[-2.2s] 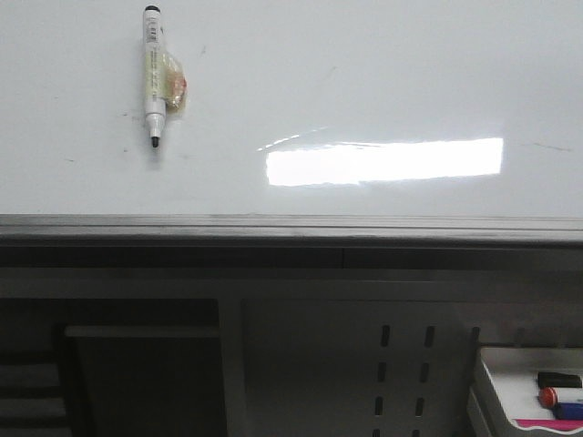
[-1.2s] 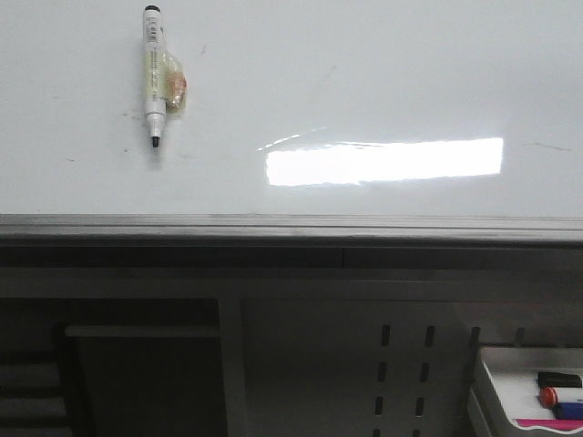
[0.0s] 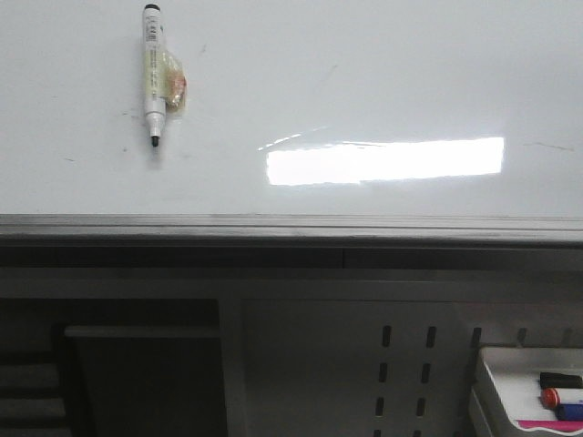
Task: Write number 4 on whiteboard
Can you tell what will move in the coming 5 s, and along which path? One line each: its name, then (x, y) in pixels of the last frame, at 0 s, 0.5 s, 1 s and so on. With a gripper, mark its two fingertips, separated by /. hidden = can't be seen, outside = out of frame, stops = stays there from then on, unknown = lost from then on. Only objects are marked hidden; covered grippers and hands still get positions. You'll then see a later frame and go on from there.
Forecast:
white marker with taped red magnet: (159, 77) (159, 77) (159, 77) (159, 77) (160, 83) (182, 73) (225, 17) (242, 9) (254, 16) (247, 5) (244, 0)
left gripper: outside outside (133, 50)/(77, 74) (167, 106)/(118, 124) (167, 125)/(134, 137) (191, 120)/(165, 125) (222, 57)/(200, 54) (217, 70)/(198, 56) (205, 108)/(189, 84) (199, 78)/(187, 58) (197, 68)/(187, 49)

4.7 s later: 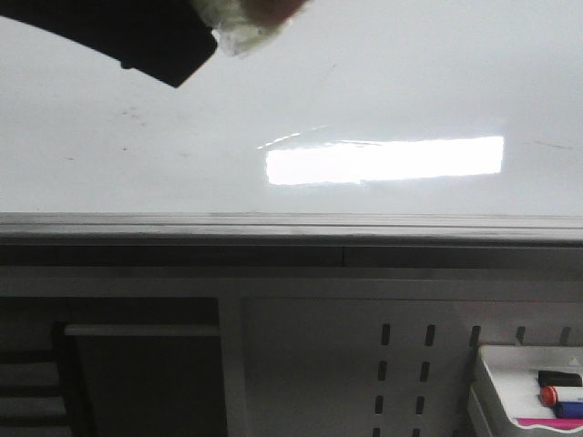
white marker with taped red magnet: (244, 0) (244, 0) (247, 0) (247, 0) (238, 0) (221, 0) (269, 0) (383, 118) (387, 0) (363, 8) (374, 45)
left gripper: (197, 66)/(187, 47) (198, 69)/(188, 50) (200, 68)/(189, 48) (193, 74)/(183, 53) (184, 87)/(178, 61) (182, 103)/(177, 69) outside outside outside outside outside
right gripper: outside outside outside outside outside outside (230, 0)/(246, 0) (343, 113)/(360, 89) (359, 0)/(373, 0) (336, 7)/(354, 5) (350, 44)/(368, 33)

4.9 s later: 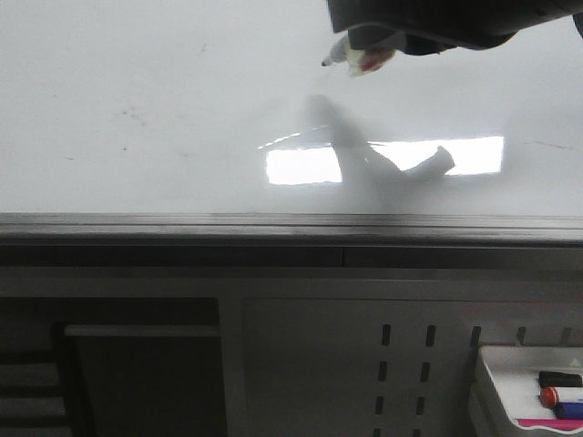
white marker with taped red magnet: (375, 38) (369, 73) (363, 109) (371, 116) (431, 110) (466, 64) (448, 45) (421, 45) (403, 66) (373, 168) (383, 156)
right gripper: (351, 37)/(369, 26) (345, 72)/(364, 60) (340, 106)/(358, 94) (346, 112)/(365, 100) (407, 105)/(426, 94) (442, 58)/(461, 46) (426, 39)/(444, 28) (399, 43)/(417, 30) (381, 64)/(400, 52) (346, 165)/(368, 151) (353, 155)/(374, 140)

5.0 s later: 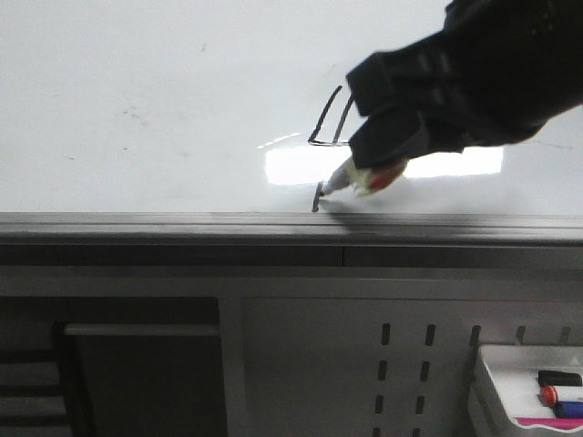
white marker with taped red magnet: (383, 156) (401, 80) (330, 68) (260, 56) (255, 62) (249, 66) (240, 70) (240, 67) (235, 55) (205, 49) (176, 43)
left gripper: outside outside outside (112, 144)/(155, 84) (164, 152)/(176, 94) (206, 162)/(193, 105) (205, 174)/(191, 119) (205, 173)/(193, 122) (206, 162)/(198, 128) (193, 142)/(179, 122) (180, 123)/(159, 115)
right gripper: (353, 155)/(374, 140) (363, 78)/(383, 60) (290, 67)/(312, 46) (217, 56)/(240, 32) (208, 58)/(233, 34) (199, 60)/(226, 37) (188, 62)/(217, 39) (187, 50)/(221, 31) (183, 4)/(239, 0) outside outside

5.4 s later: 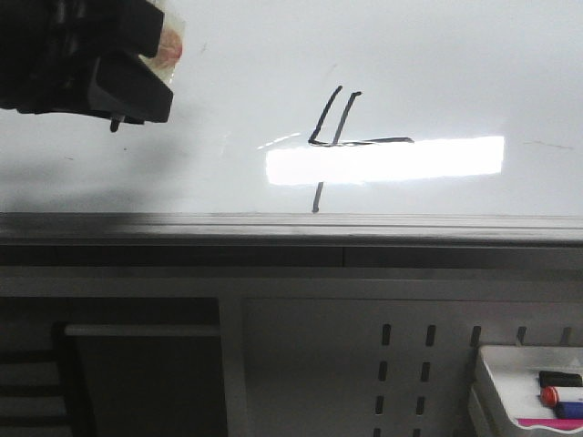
white marker with taped red magnet: (152, 38) (191, 86) (222, 82) (226, 80) (225, 80) (226, 84) (228, 89) (229, 90) (230, 91) (227, 106) (224, 118)
left gripper: (169, 107)/(143, 110) (210, 145)/(187, 150) (241, 136)/(220, 143) (246, 135)/(224, 142) (246, 135)/(224, 142) (246, 135)/(224, 142) (247, 134)/(224, 142) (252, 133)/(223, 142) (257, 131)/(222, 142) (281, 121)/(213, 140) (294, 115)/(206, 139)

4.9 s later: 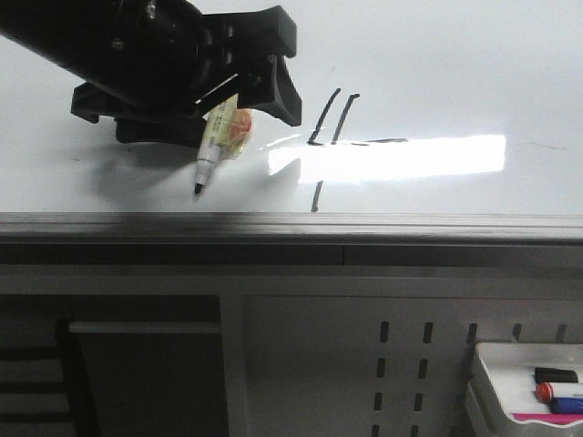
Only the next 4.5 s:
left gripper: (301, 113)/(206, 138) (266, 124)/(207, 139) (277, 109)/(194, 128) (238, 58)/(153, 70) (199, 0)/(116, 0) outside outside outside outside outside

